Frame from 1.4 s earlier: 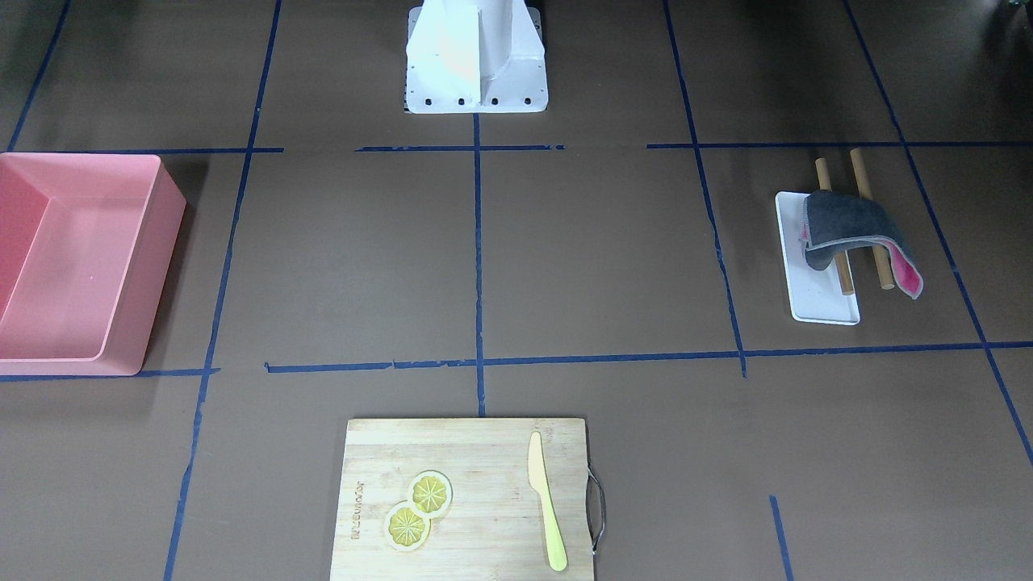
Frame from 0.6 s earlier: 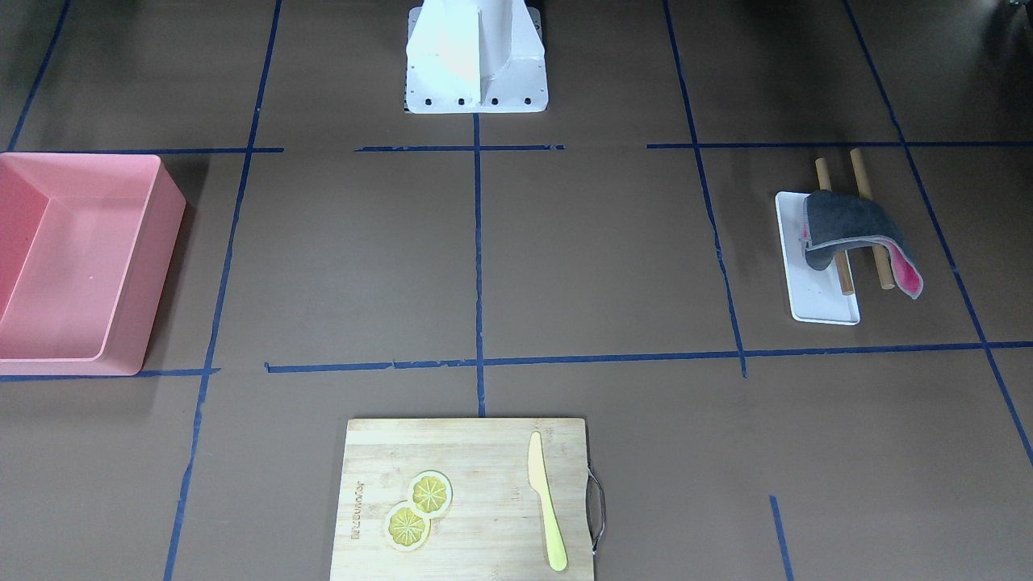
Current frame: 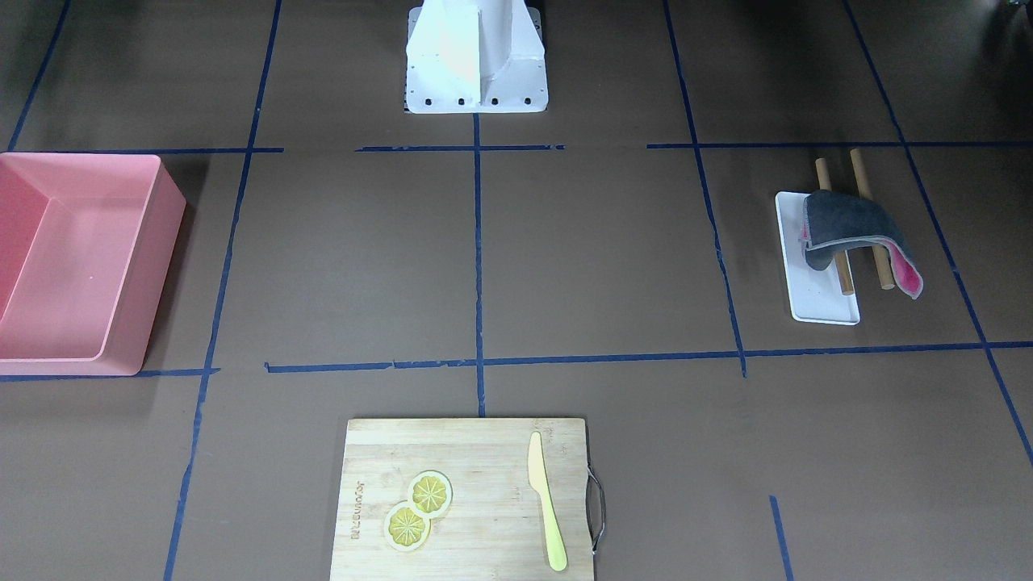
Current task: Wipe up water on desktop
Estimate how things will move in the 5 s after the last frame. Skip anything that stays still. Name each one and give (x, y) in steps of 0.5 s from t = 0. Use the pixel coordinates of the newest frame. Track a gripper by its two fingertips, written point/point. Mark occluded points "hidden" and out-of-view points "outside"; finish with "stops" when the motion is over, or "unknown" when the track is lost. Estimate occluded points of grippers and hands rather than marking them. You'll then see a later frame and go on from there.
grey and pink cloth: (857, 236) (857, 236) (857, 236) (857, 236) (856, 236) (856, 236) (858, 237) (843, 238) (781, 239) (720, 240) (640, 223)
robot's left gripper: outside outside/(1023, 216) (973, 232)/(914, 224) (928, 233)/(872, 225) (906, 234)/(870, 229) (886, 233)/(883, 233) (885, 230)/(883, 230) (872, 229)/(871, 229) (838, 235)/(837, 235) (749, 228)/(749, 229) (647, 203)/(646, 203)
robot's right gripper: outside outside outside outside outside outside outside outside outside (60, 195)/outside (220, 201)/(167, 254)

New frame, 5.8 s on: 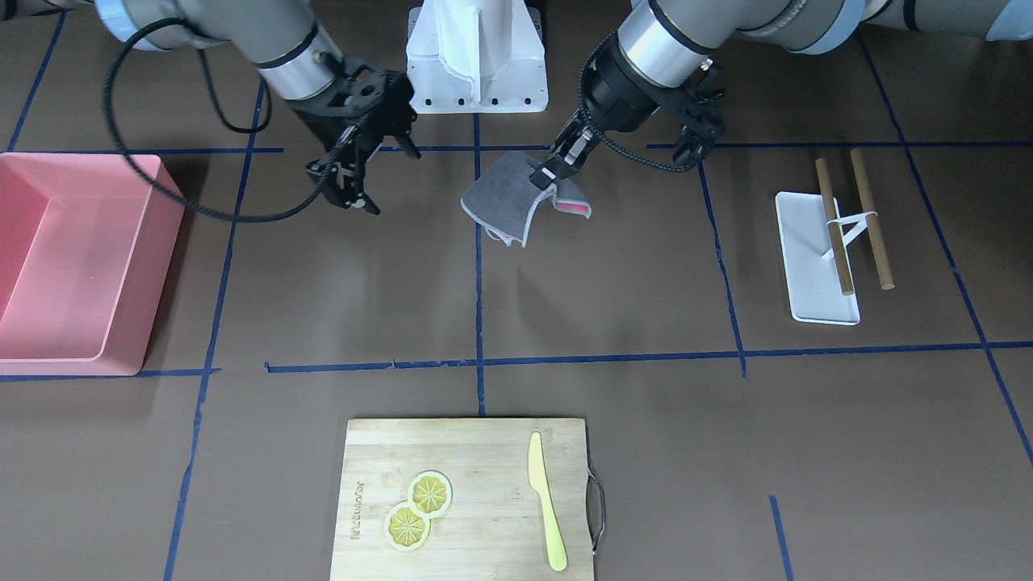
grey and pink cloth: (520, 197) (498, 182) (484, 166) (477, 148) (477, 148) (479, 149) (473, 155) (456, 168) (429, 182) (388, 197) (361, 205)
robot's left gripper: (540, 181)/(540, 182) (509, 168)/(509, 169) (493, 145)/(492, 145) (488, 129)/(487, 130) (488, 126)/(487, 127) (489, 126)/(488, 126) (502, 128)/(497, 133) (538, 127)/(510, 148) (601, 160)/(561, 173) (709, 200)/(660, 198) (873, 208)/(815, 198)
robot's right gripper: (412, 161)/(374, 212) (469, 140)/(435, 189) (476, 140)/(442, 188) (475, 143)/(441, 189) (472, 160)/(459, 176) (464, 170)/(462, 173) (459, 176)/(457, 178) (450, 183)/(448, 185) (414, 205)/(411, 207) (364, 211)/(361, 213) (341, 208)/(338, 209)

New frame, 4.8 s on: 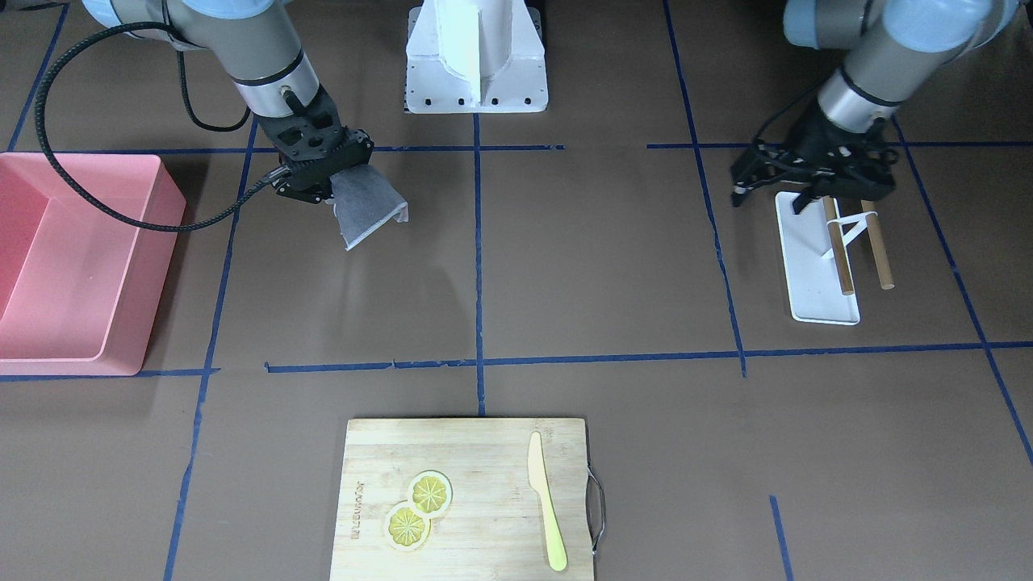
grey and pink cloth: (366, 205) (354, 206) (337, 210) (309, 223) (282, 235) (354, 239) (452, 241) (459, 242) (389, 243) (319, 243) (319, 241)
robot's left gripper: (791, 209)/(736, 202) (978, 199)/(916, 188) outside/(1030, 162) outside stops
robot's right gripper: (350, 209)/(347, 211) (332, 206)/(329, 207) (326, 205)/(323, 206) (283, 221)/(280, 221) (248, 222)/(245, 222) (333, 243)/(330, 243) (460, 239)/(457, 239) (473, 237)/(470, 237) (350, 234)/(347, 234) (243, 230)/(239, 230) (292, 228)/(288, 228)

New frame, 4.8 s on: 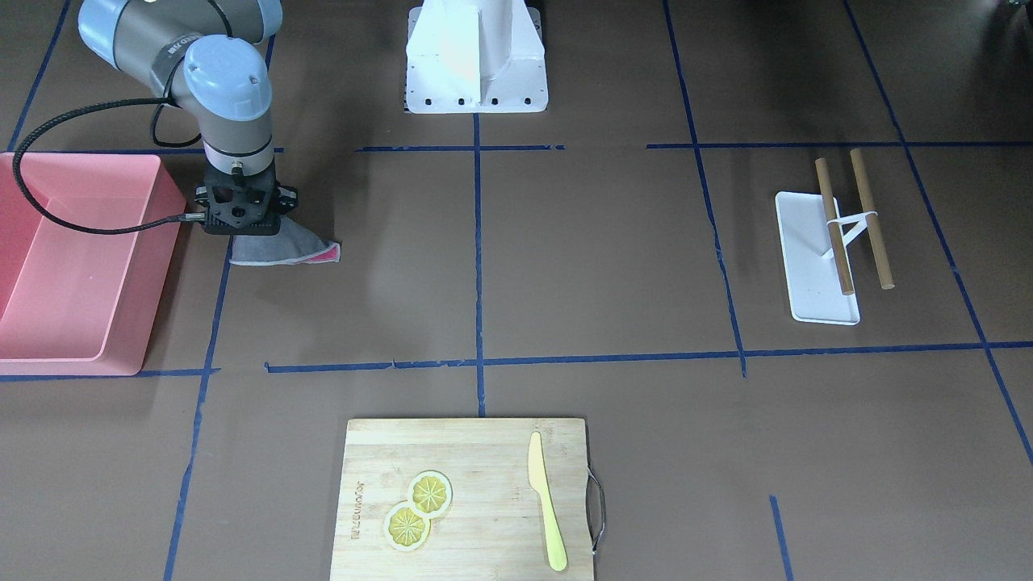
grey and pink cloth: (281, 244) (364, 238) (446, 232) (384, 219) (278, 206) (215, 226) (152, 245) (88, 264) stops
robot's right gripper: (254, 229)/(251, 229) (357, 225)/(354, 225) (444, 224)/(441, 224) (405, 196)/(401, 196) (248, 195)/(244, 195) (53, 186)/(49, 187) outside outside outside outside outside

